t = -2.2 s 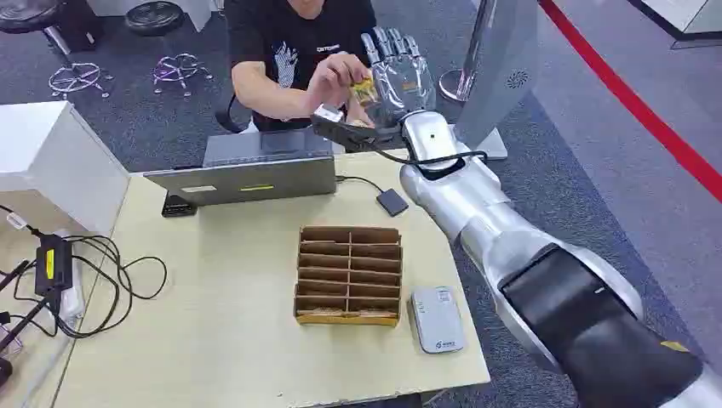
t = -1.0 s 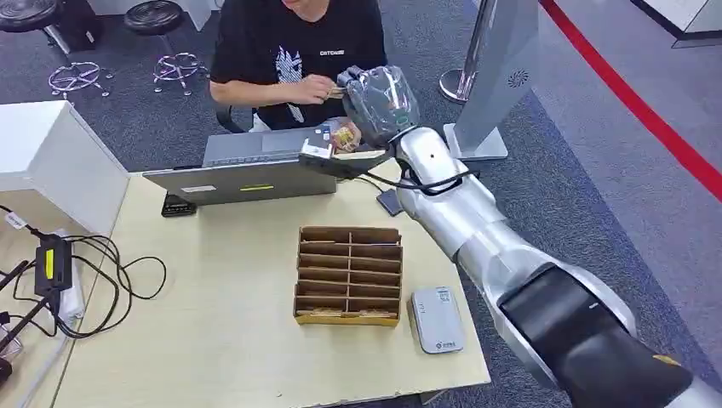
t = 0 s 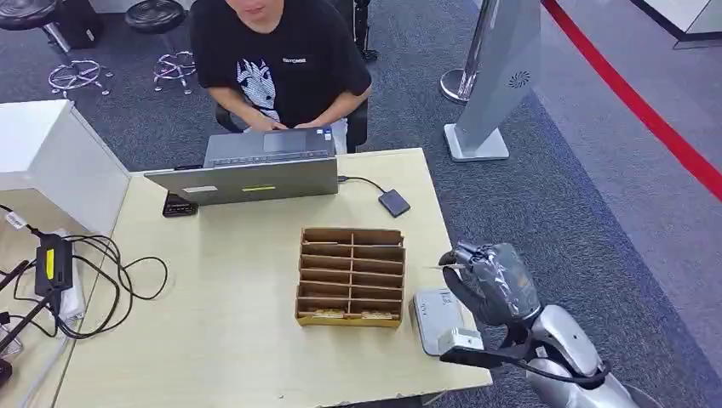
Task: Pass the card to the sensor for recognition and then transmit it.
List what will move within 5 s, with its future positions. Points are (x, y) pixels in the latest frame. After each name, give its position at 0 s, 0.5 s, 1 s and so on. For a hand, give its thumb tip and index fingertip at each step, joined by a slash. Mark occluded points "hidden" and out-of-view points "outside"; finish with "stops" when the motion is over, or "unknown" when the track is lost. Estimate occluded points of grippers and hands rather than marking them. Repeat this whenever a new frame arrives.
yellow printed card: (442, 267) (433, 282) (425, 280) (437, 273) (446, 225) (348, 104) (321, 104) (283, 115) hidden hidden hidden
robot hand: (447, 272)/(443, 259) (435, 288)/(430, 275) (426, 284)/(419, 270) (436, 277)/(430, 263) (441, 231)/(437, 220) (355, 110)/(348, 87) (325, 109)/(316, 90) (333, 121)/(314, 45) (369, 210)/(369, 126) (398, 294)/(418, 219) (382, 281)/(394, 215)
human hand on the left: (285, 126)/(279, 132) (283, 127)/(278, 133) (283, 127)/(278, 133) (283, 127)/(276, 133) (281, 123)/(271, 132) (307, 88)/(310, 96) (313, 97)/(323, 114) (285, 108)/(286, 125) (281, 118)/(276, 129) (284, 126)/(276, 132) (282, 127)/(275, 132)

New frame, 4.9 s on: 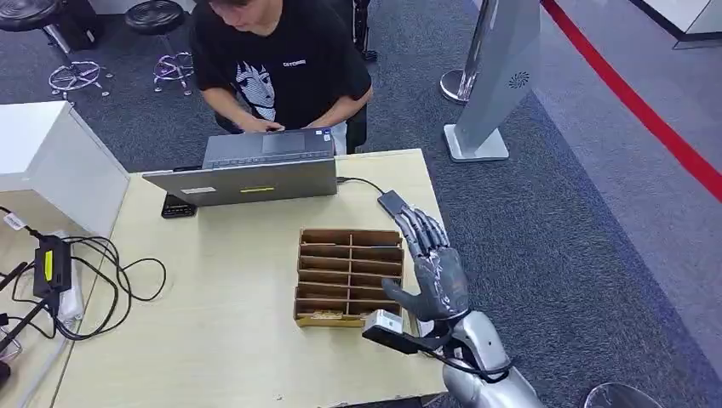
robot hand: (385, 283)/(398, 216) (370, 273)/(377, 207) (373, 265)/(375, 203) (386, 261)/(389, 195) (388, 261)/(396, 196) (381, 259)/(387, 195) (379, 261)/(382, 197) (380, 260)/(382, 202) (384, 254)/(384, 212) (389, 248)/(387, 223) (388, 242)/(384, 221)

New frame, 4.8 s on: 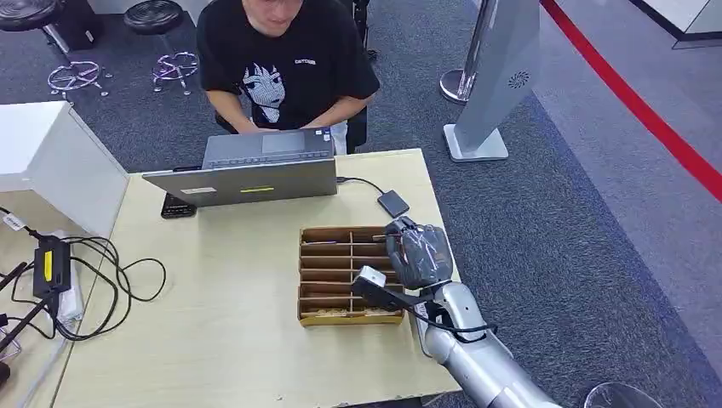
robot hand: (391, 245)/(388, 230) (383, 239)/(378, 207) (375, 233)/(369, 184) (367, 228)/(359, 161) (376, 234)/(373, 166) (377, 253)/(374, 186) (373, 270)/(365, 207) (376, 263)/(368, 202) (380, 256)/(371, 214) (385, 249)/(378, 227) (385, 246)/(379, 228)
human hand on the left: (279, 130)/(272, 135) (278, 129)/(272, 135) (278, 129)/(271, 134) (278, 128)/(271, 134) (278, 129)/(271, 135) (278, 130)/(271, 135) (278, 130)/(271, 135) (278, 130)/(271, 135) (278, 130)/(271, 135) (278, 130)/(271, 135) (284, 109)/(283, 116)

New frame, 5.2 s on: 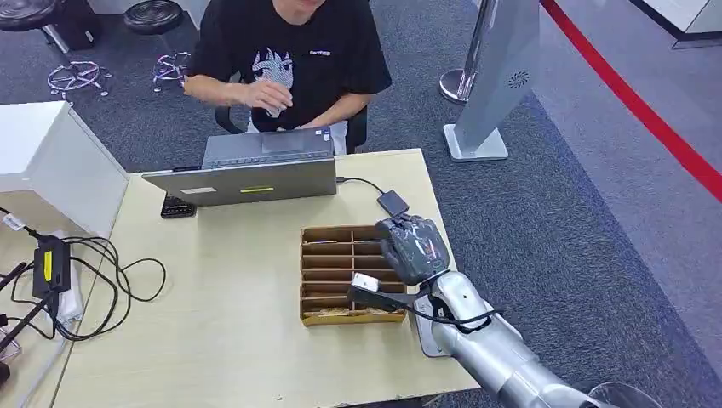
robot hand: (384, 246)/(377, 225) (382, 252)/(377, 202) (385, 253)/(380, 196) (391, 250)/(395, 188) (397, 248)/(410, 183) (395, 253)/(406, 188) (389, 261)/(390, 196) (391, 262)/(384, 197) (396, 259)/(390, 195) (396, 260)/(387, 196) (395, 256)/(385, 211)
human hand on the left: (288, 95)/(291, 104) (357, 204)/(345, 224) (375, 232)/(370, 250) (381, 235)/(375, 249) (378, 239)/(362, 249) (372, 222)/(359, 236) (334, 147)/(333, 163) (286, 83)/(293, 87) (293, 90)/(297, 96) (293, 94)/(297, 100) (295, 95)/(299, 103)

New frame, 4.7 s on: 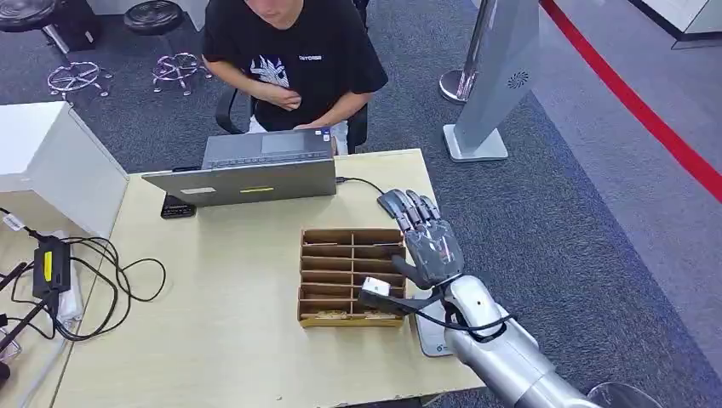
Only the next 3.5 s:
dark gold card: (386, 245) (386, 245) (390, 237) (394, 229) (381, 183) (365, 137) (337, 101) (292, 110)
robot hand: (395, 259)/(385, 195) (395, 254)/(386, 221) (398, 243)/(393, 218) (402, 233)/(400, 215) (388, 185)/(388, 166) (370, 148)/(369, 120) (359, 140)/(361, 90) (395, 166)/(424, 97)
human hand on the left: (296, 95)/(300, 101) (294, 96)/(298, 104) (286, 95)/(290, 104) (278, 94)/(283, 104) (328, 139)/(342, 118) (351, 147)/(367, 118) (329, 109)/(335, 106) (296, 112)/(299, 124)

